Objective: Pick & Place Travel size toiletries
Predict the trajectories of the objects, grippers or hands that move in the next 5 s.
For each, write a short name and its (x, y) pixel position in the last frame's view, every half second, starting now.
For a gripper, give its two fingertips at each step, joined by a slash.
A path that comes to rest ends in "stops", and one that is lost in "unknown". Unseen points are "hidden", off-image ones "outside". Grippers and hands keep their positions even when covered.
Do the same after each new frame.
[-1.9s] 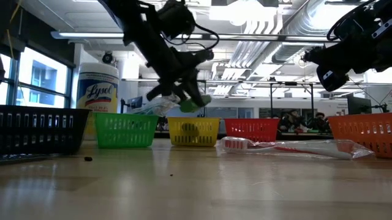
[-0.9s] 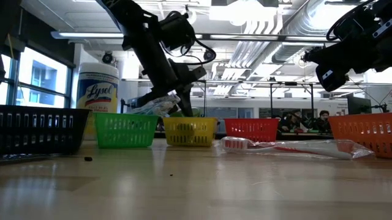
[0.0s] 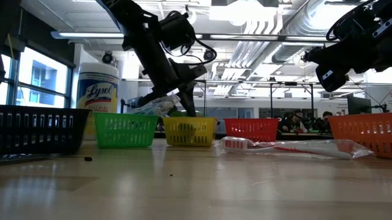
small green bottle: (185, 116) (189, 115) (193, 120) (195, 127) stops
robot's left gripper: (180, 120)/(192, 116) (185, 119)/(196, 113) (188, 118)/(199, 111) (192, 115)/(202, 108) (197, 94)/(198, 92) (185, 75)/(183, 71) (136, 4)/(134, 2) (112, 34)/(112, 34) (88, 60)/(88, 60) (86, 65)/(86, 65) (88, 68)/(88, 68)
robot's right gripper: (310, 58)/(310, 58) (310, 58)/(310, 58) (310, 58)/(310, 58) (310, 58)/(310, 58) (310, 60)/(310, 60) (313, 59)/(313, 59) (314, 59)/(314, 59) (310, 51)/(310, 51) (307, 49)/(307, 49) (305, 49)/(305, 49) (304, 54)/(304, 54)

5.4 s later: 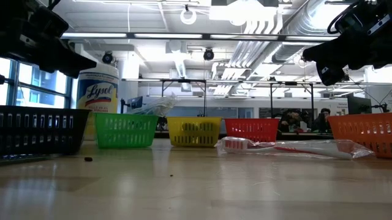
wrapped red and white toothbrush: (293, 148) (293, 148) (293, 148) (293, 148) (293, 148) (293, 148) (293, 148) (290, 147) (280, 130) (278, 89) (296, 44)
robot's right gripper: (304, 54)/(304, 54) (302, 52)/(302, 52) (296, 55)/(296, 55) (270, 44)/(270, 44) (266, 90)/(266, 90) (269, 125)/(266, 126) (274, 142)/(269, 144) (274, 158)/(270, 157) (272, 154)/(271, 154) (249, 66)/(249, 66) (275, 1)/(275, 1)

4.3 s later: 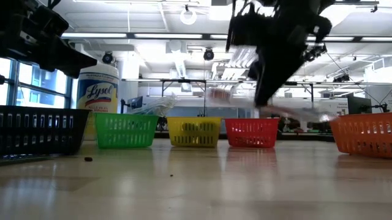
wrapped red and white toothbrush: (271, 107) (289, 62) (307, 17) (321, 29) (332, 38) (332, 39) (331, 39) (310, 37) (288, 34) (250, 37) (195, 57)
robot's left gripper: (94, 64)/(94, 64) (94, 64)/(94, 64) (94, 64)/(94, 64) (94, 64)/(94, 64) (94, 64)/(94, 64) (94, 64)/(94, 64) (94, 64)/(94, 64) (94, 65)/(94, 65) (95, 62)/(95, 62) (95, 52)/(95, 52) (96, 44)/(96, 44)
robot's right gripper: (257, 109)/(256, 110) (263, 22)/(263, 22) outside outside (331, 19)/(331, 19) (333, 18)/(333, 18) (331, 21)/(331, 21) (326, 41)/(325, 41) (302, 23)/(302, 23) (244, 21)/(244, 21) (189, 46)/(189, 46)

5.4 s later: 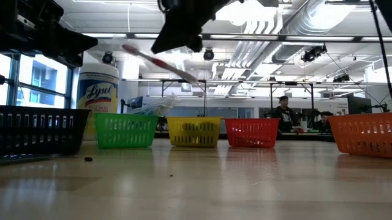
wrapped red and white toothbrush: (161, 63) (141, 91) (143, 94) (142, 100) (141, 105) stops
robot's left gripper: (96, 42)/(96, 42) (96, 42)/(96, 42) (96, 42)/(96, 42) (96, 42)/(96, 42) (96, 42)/(96, 42) (96, 45)/(96, 45) (95, 46)/(95, 46) (95, 49)/(95, 49) (95, 52)/(95, 52) stops
robot's right gripper: (156, 51)/(156, 51) (137, 81)/(137, 81) (138, 85)/(138, 85) (136, 91)/(136, 91) (134, 102)/(134, 102) (129, 99)/(134, 102) (123, 73)/(130, 81) outside/(129, 7) outside outside outside

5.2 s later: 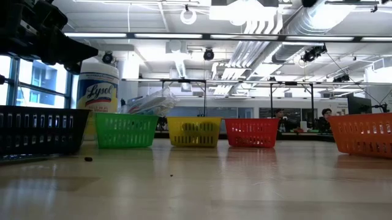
robot's left gripper: (96, 53)/(96, 53) (96, 53)/(96, 53) (96, 53)/(96, 53) (97, 58)/(97, 58) (96, 63)/(96, 63) (96, 61)/(96, 61) (102, 36)/(102, 36) (116, 44)/(116, 44) (101, 21)/(101, 21) (19, 55)/(19, 55) outside
robot's right gripper: outside outside (319, 15)/(319, 15) (321, 24)/(321, 24) (320, 28)/(320, 28) (320, 29)/(320, 29) (320, 32)/(320, 32) (321, 33)/(321, 33) (330, 29)/(329, 29) (330, 20)/(330, 20) (323, 23)/(323, 23)

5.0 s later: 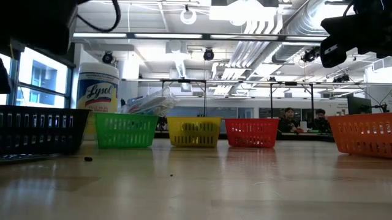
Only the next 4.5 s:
wrapped black comb: (22, 158) (22, 158) (22, 158) (23, 157) (23, 156) (28, 157) (38, 164) (45, 175) stops
robot's left gripper: outside outside outside outside outside outside outside outside (2, 131)/outside outside

